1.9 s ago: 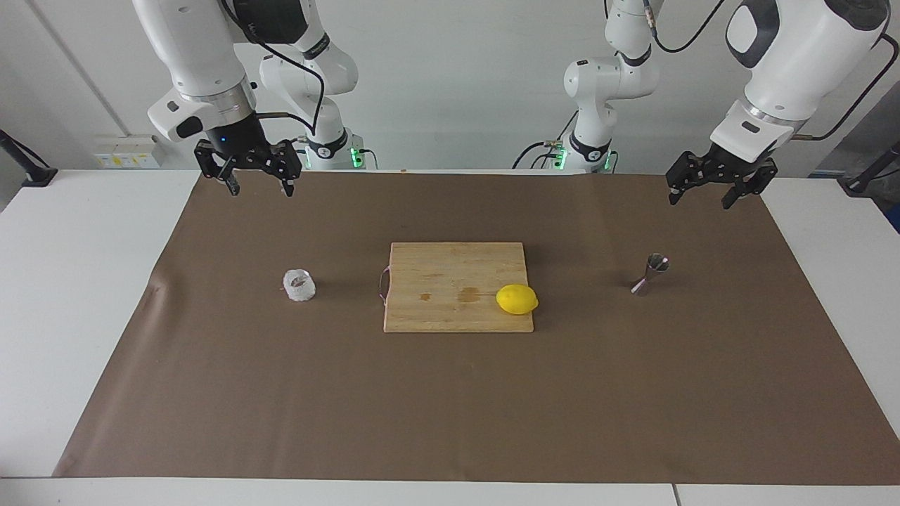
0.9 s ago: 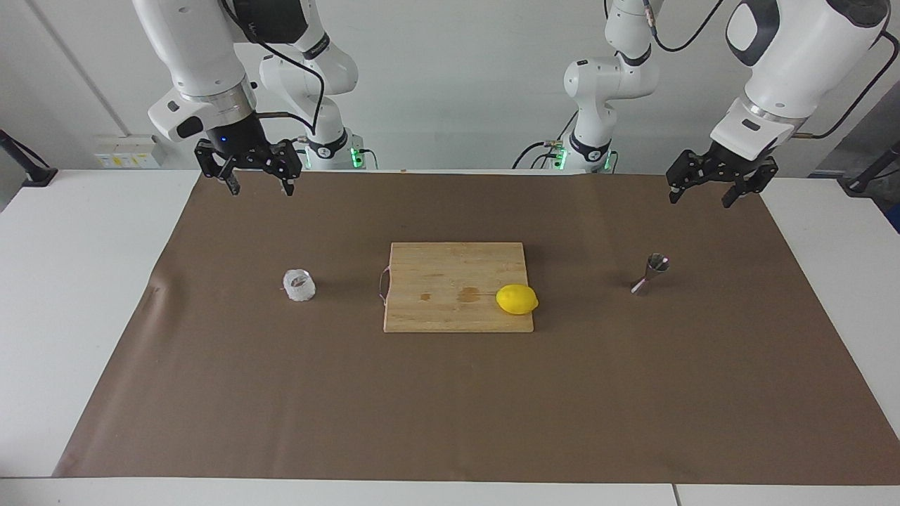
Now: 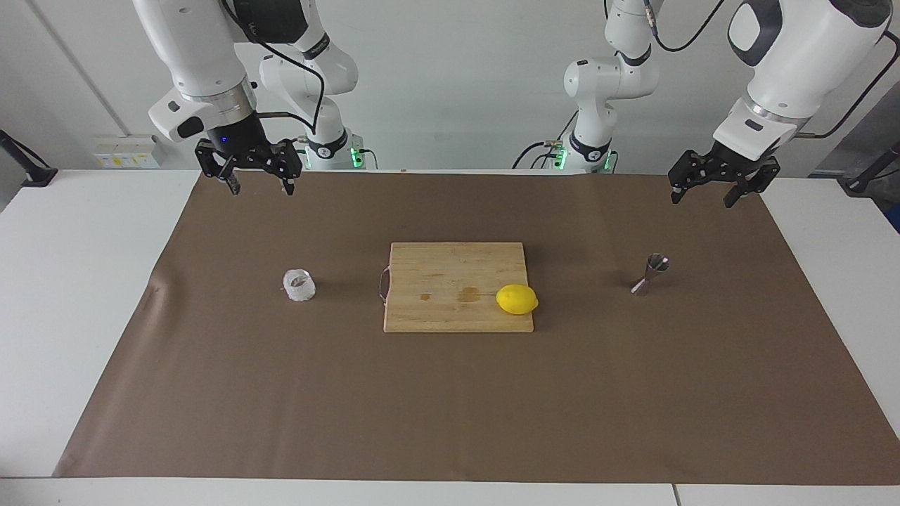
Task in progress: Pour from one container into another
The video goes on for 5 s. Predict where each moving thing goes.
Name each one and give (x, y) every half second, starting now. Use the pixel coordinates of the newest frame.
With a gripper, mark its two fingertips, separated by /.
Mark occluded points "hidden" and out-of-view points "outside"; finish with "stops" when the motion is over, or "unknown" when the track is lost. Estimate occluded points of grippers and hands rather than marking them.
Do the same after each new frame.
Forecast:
robot's left gripper: (678, 199)/(727, 202) (678, 199)/(727, 202) (663, 195)/(710, 200) (663, 192)/(703, 197) (672, 213)/(688, 199) (693, 239)/(698, 215) (703, 260)/(697, 231) (691, 267)/(685, 237) (679, 273)/(672, 242) (665, 279)/(658, 247) (656, 277)/(650, 245)

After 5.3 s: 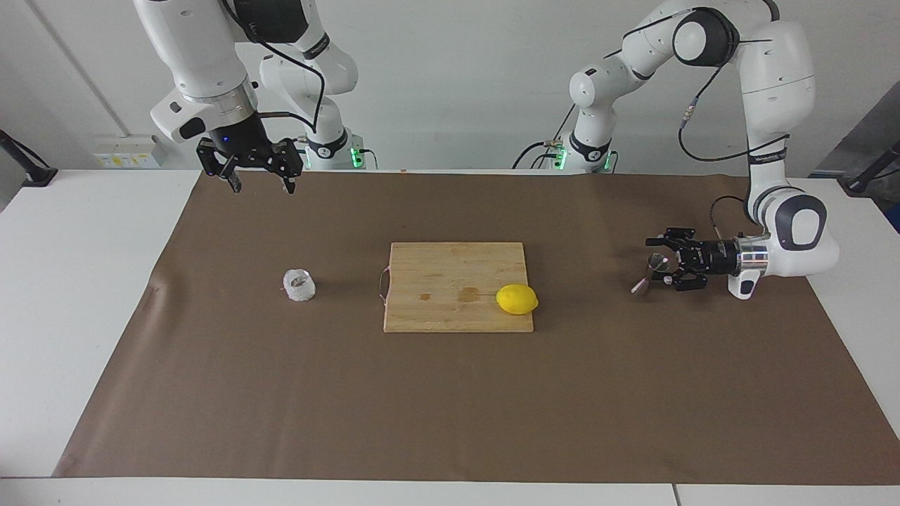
metal jigger: (650, 273) (650, 273) (650, 273) (650, 273) (650, 273) (649, 273) (648, 273) (643, 273) (620, 267) (568, 257) (507, 260)
robot's left gripper: (654, 277)/(648, 245) (654, 277)/(648, 245) (656, 276)/(650, 246) (655, 276)/(649, 247) (653, 274)/(648, 250) (653, 273)/(648, 250) (651, 272)/(648, 254) (651, 272)/(646, 254) (630, 262)/(626, 244) (571, 251)/(570, 232) (509, 256)/(508, 237)

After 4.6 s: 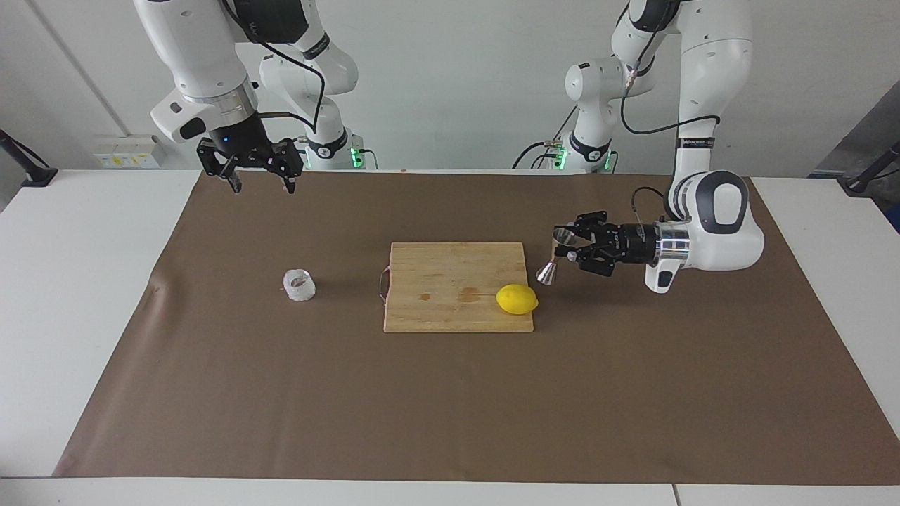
metal jigger: (555, 256) (493, 261) (444, 263) (436, 269) stops
robot's left gripper: (558, 251)/(556, 232) (493, 257)/(492, 238) (440, 261)/(438, 242) (434, 272)/(430, 252) (427, 276)/(423, 257) (431, 281)/(424, 252) (439, 284)/(433, 249) (479, 279)/(479, 248) (510, 274)/(526, 252) (535, 280)/(559, 262) (578, 276)/(615, 273)

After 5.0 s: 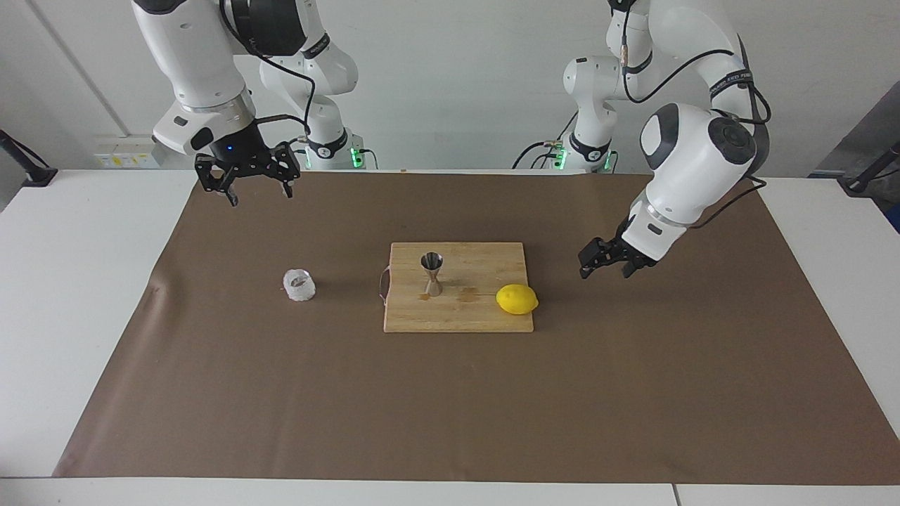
small translucent cup: (298, 285) (298, 285) (298, 285) (298, 285) (298, 285) (298, 285) (298, 285) (301, 283) (314, 280) (349, 265) (382, 260)
robot's left gripper: (582, 275)/(620, 273) (631, 248)/(678, 249) (660, 211)/(711, 212) (680, 210)/(728, 211) (677, 210)/(726, 211) (679, 210)/(727, 210) (680, 210)/(728, 210) (674, 206)/(722, 208) stops
robot's right gripper: (238, 202)/(289, 194) (240, 217)/(288, 200) (250, 252)/(282, 221) (262, 285)/(275, 250) (284, 297)/(287, 264) (294, 303)/(294, 272) (302, 302)/(301, 271) (306, 296)/(306, 279) (316, 296)/(317, 279) (351, 281)/(354, 262) (379, 279)/(382, 260)

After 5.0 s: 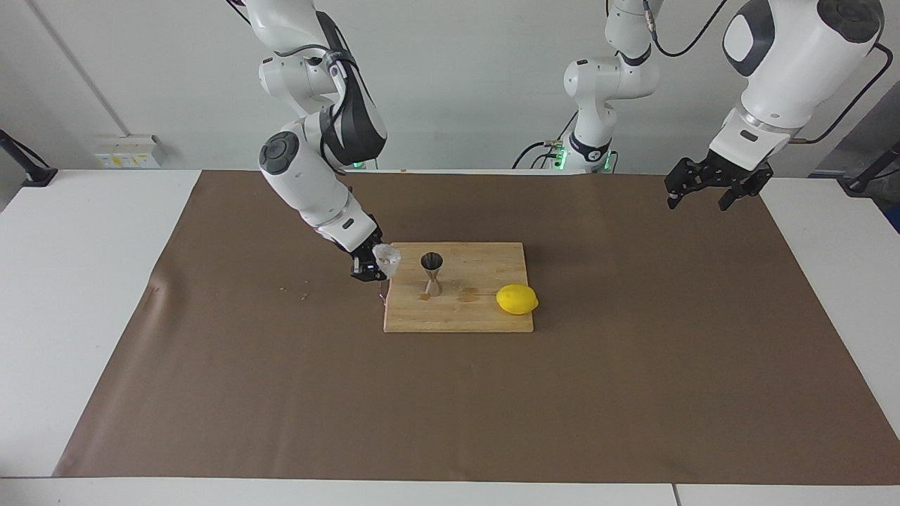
small translucent cup: (385, 260) (403, 254) (409, 253) (412, 253) (413, 253) (416, 252) (411, 250) (409, 250) (408, 250) (413, 249) (398, 256)
robot's right gripper: (382, 278)/(384, 259) (399, 273)/(400, 255) (406, 272)/(404, 255) (409, 272)/(404, 256) (413, 271)/(404, 257) (417, 270)/(406, 257) (413, 268)/(400, 255) (412, 269)/(399, 256) (411, 269)/(397, 255) (416, 265)/(405, 251) (399, 271)/(393, 255)

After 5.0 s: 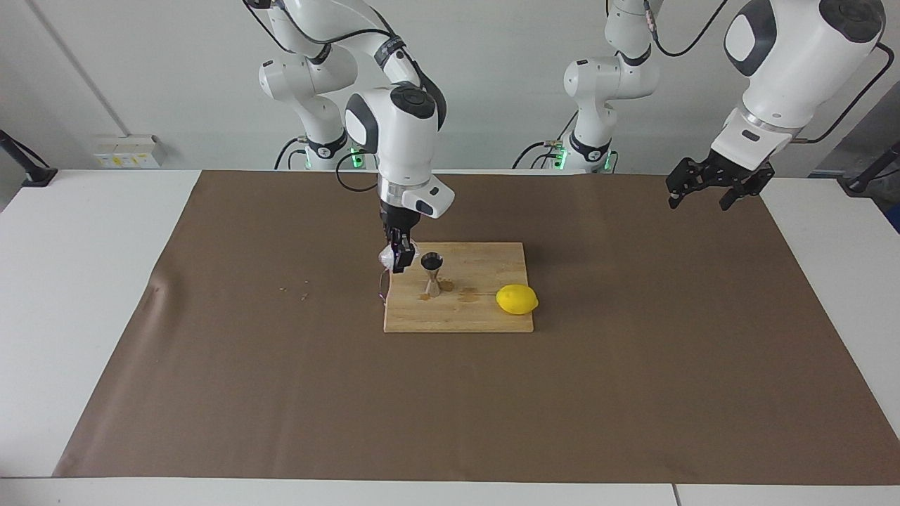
small translucent cup: (397, 257) (380, 265) (360, 275) (342, 281) (331, 280) (328, 283) stops
robot's right gripper: (398, 271)/(392, 255) (373, 281)/(373, 263) (357, 292)/(359, 274) (341, 297)/(344, 279) (332, 295)/(336, 277) (327, 298)/(332, 273) (325, 300)/(331, 271) (310, 281)/(327, 247) (264, 256)/(305, 231) (241, 225)/(291, 221) (234, 197)/(284, 197)

